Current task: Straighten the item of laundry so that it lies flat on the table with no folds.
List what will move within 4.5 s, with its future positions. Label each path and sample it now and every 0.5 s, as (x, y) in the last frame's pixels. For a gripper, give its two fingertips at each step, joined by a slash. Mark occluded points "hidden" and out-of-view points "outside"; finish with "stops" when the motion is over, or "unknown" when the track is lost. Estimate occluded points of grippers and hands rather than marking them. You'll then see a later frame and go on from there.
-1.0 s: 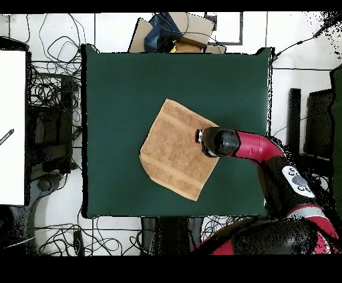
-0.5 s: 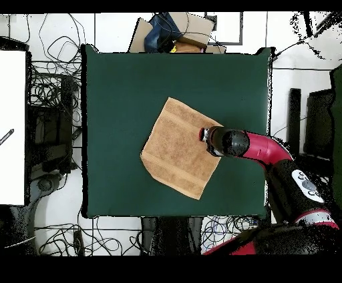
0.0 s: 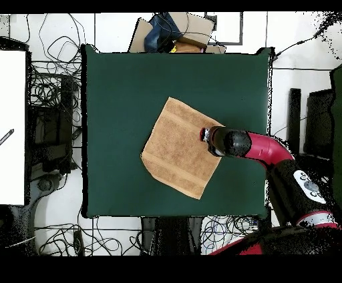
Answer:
gripper: (208, 134)/(208, 134) (208, 133)/(208, 133) (209, 133)/(209, 133) (209, 133)/(209, 133) (209, 133)/(209, 133) (214, 132)/(214, 132) (226, 126)/(226, 126) (224, 123)/(224, 123) (202, 130)/(202, 130) (191, 136)/(191, 136)

